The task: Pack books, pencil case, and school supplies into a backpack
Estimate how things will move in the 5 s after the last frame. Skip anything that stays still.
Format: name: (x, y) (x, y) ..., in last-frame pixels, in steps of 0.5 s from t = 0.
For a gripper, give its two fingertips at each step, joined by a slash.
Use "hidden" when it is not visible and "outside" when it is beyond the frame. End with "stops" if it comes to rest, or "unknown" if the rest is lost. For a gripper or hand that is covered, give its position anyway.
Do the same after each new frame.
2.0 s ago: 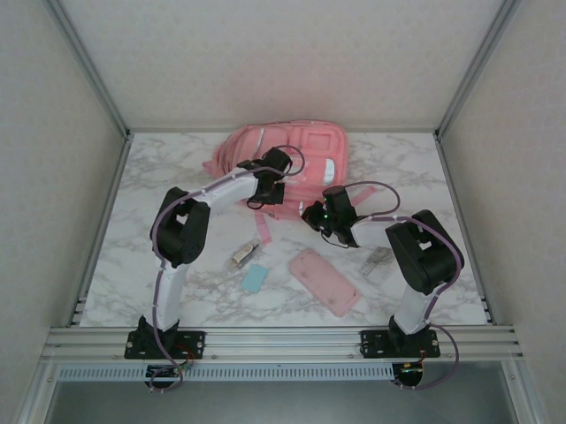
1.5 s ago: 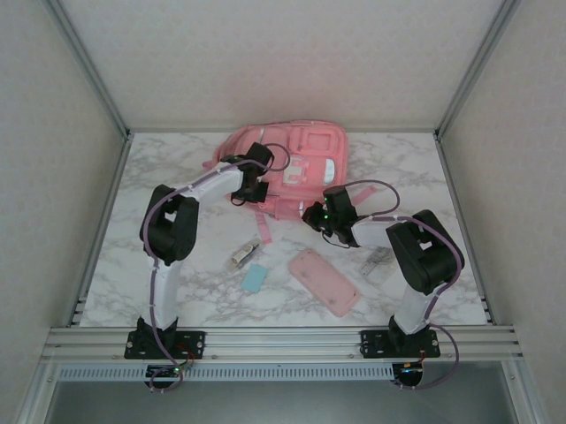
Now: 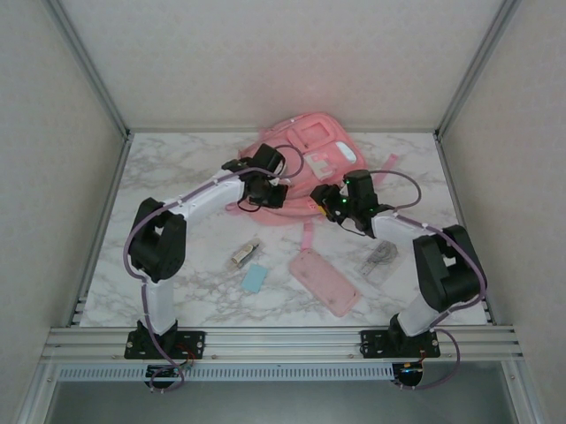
pink backpack: (302, 169) (303, 170) (303, 170) (303, 170) (303, 170) (306, 172) (317, 177) (318, 180) stops
robot's left gripper: (283, 198)/(284, 198) (286, 203)/(287, 203) (286, 204)/(286, 204) (277, 203)/(277, 203) (252, 184)/(253, 184) (249, 178)/(249, 178) (272, 192)/(272, 192) (293, 204)/(294, 204) (305, 206)/(305, 206) (302, 207)/(302, 208) (280, 193)/(280, 193)
robot's right gripper: (312, 193)/(318, 202) (300, 196)/(303, 200) (300, 195)/(302, 200) (304, 200)/(304, 201) (307, 203)/(308, 203) (318, 203)/(318, 203) (361, 192)/(361, 192) (367, 174)/(377, 186) (330, 205)/(338, 221) (322, 203)/(323, 204) (325, 200)/(326, 201)

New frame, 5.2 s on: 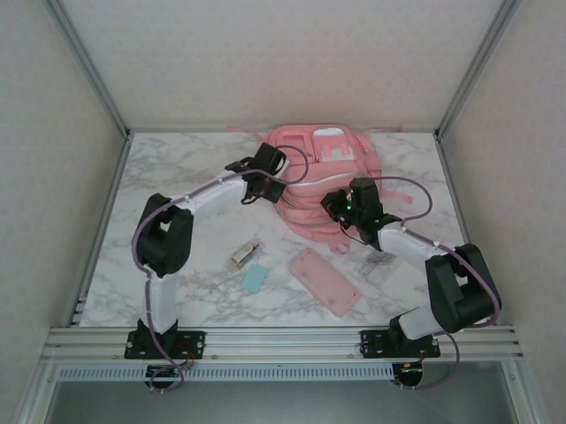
flat pink pencil case: (325, 282) (325, 282) (325, 282) (325, 282) (325, 282) (321, 284) (331, 268) (349, 241) (368, 213) (374, 209) (372, 206)
robot's left gripper: (275, 182)/(276, 182) (268, 161)/(269, 161) (215, 159)/(246, 159) (227, 187)/(256, 183) (241, 189)/(269, 184) (242, 187)/(270, 182) (241, 189)/(268, 183) (249, 173)/(278, 177) (291, 177)/(311, 194) (307, 182)/(321, 201) (319, 187)/(319, 188)
robot's right gripper: (324, 198)/(325, 199) (317, 192)/(317, 193) (305, 200)/(329, 211) (313, 253)/(343, 253) (325, 285)/(355, 282) (305, 293)/(335, 281) (303, 296)/(329, 282) (316, 257)/(343, 252) (359, 209)/(385, 218) (361, 212)/(385, 222) (365, 210)/(389, 221)

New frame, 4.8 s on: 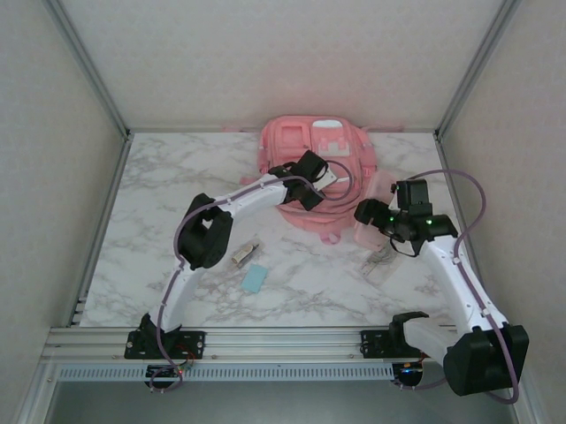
flat pink pencil case: (376, 210) (366, 199) (356, 188) (332, 181) (309, 173) stops
clear geometry set packet: (382, 260) (382, 260) (382, 260) (382, 260) (382, 260) (382, 260) (383, 259) (385, 258) (387, 255) (379, 221) (336, 173)
robot's left gripper: (318, 190)/(318, 190) (316, 167)/(316, 167) (315, 153)/(316, 153) (317, 149)/(317, 149) (313, 146)/(314, 146) (310, 148)/(311, 148) (310, 151)/(310, 151) (310, 153)/(311, 153) (310, 152)/(310, 152) (306, 148)/(306, 148) (302, 142)/(303, 142)
robot's right gripper: (362, 210)/(386, 221) (366, 212)/(390, 223) (345, 188)/(364, 202) (311, 161)/(326, 177) (314, 156)/(334, 174) (354, 205)/(383, 219) (369, 257)/(397, 272) (370, 254)/(394, 269) (383, 256)/(388, 259) (379, 224)/(379, 224) (320, 163)/(320, 163)

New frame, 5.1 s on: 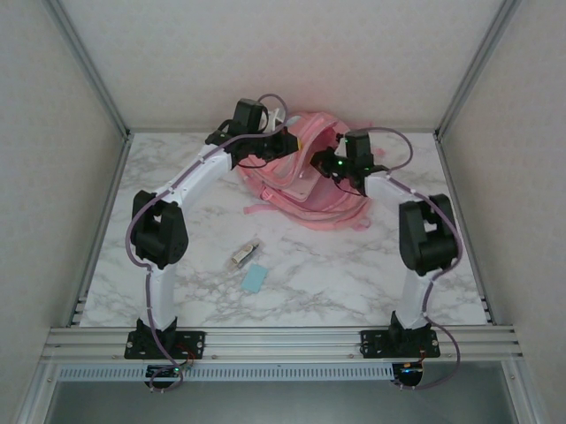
robot's left gripper: (302, 142)/(303, 142) (303, 137)/(303, 137) (303, 138)/(303, 138) (306, 141)/(306, 141) (313, 146)/(313, 146) (310, 148)/(318, 146) (253, 150)/(271, 141) (253, 167)/(264, 156) (259, 160)/(259, 160) (252, 170)/(252, 169) (254, 169)/(254, 169)
robot's right gripper: (311, 158)/(311, 159) (297, 148)/(307, 161) (313, 167)/(331, 180) (310, 183)/(323, 191) (299, 169)/(308, 176) (334, 186)/(362, 197) (334, 202)/(362, 214) (325, 212)/(351, 225) (323, 212)/(343, 222) (330, 197)/(349, 205) (279, 204)/(290, 207)

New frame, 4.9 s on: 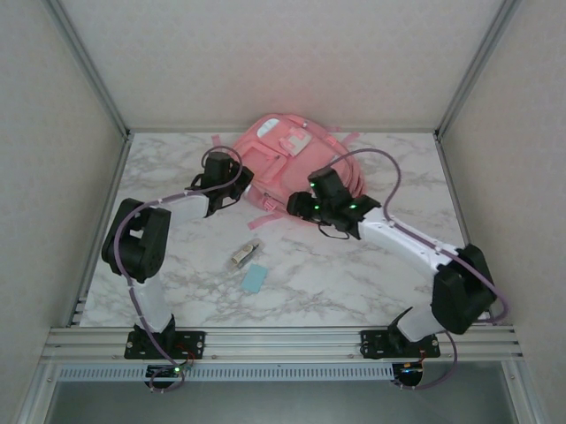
robot's left gripper: (253, 170)/(254, 169) (254, 169)/(254, 168) (254, 168)/(255, 168) (255, 169)/(255, 169) (255, 170)/(255, 169) (254, 168)/(255, 167) (253, 165)/(254, 164) (253, 156)/(254, 155) (241, 172)/(254, 159) (252, 189)/(264, 176) (254, 193)/(267, 180)
robot's right gripper: (292, 202)/(306, 206) (257, 200)/(266, 203) (255, 189)/(264, 195) (261, 191)/(268, 195) (272, 198)/(273, 199) (284, 205)/(285, 205) (302, 215)/(303, 215) (311, 217)/(312, 217) (312, 227)/(313, 227) (281, 216)/(295, 221) (289, 216)/(289, 216)

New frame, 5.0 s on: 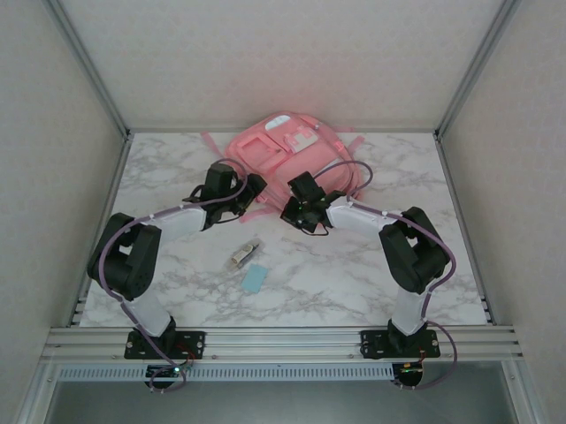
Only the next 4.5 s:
pink backpack: (296, 165) (296, 167) (295, 169) (292, 175) (294, 175) (295, 171) (294, 171) (293, 172) (291, 173) (286, 178)
robot's left gripper: (255, 193)/(267, 180) (282, 197)/(287, 192) (287, 194)/(287, 194) (272, 196)/(273, 196) (262, 181)/(263, 181) (223, 177)/(238, 168) (255, 210)/(272, 195) (279, 210)/(280, 208) (266, 209)/(266, 209) (254, 212)/(254, 211)
robot's right gripper: (289, 216)/(289, 216) (291, 217)/(291, 217) (308, 221)/(309, 221) (324, 222)/(325, 221) (336, 213)/(336, 212) (316, 211)/(316, 211) (308, 210)/(308, 209) (307, 214)/(307, 214) (323, 212)/(323, 211) (336, 195)/(336, 194)

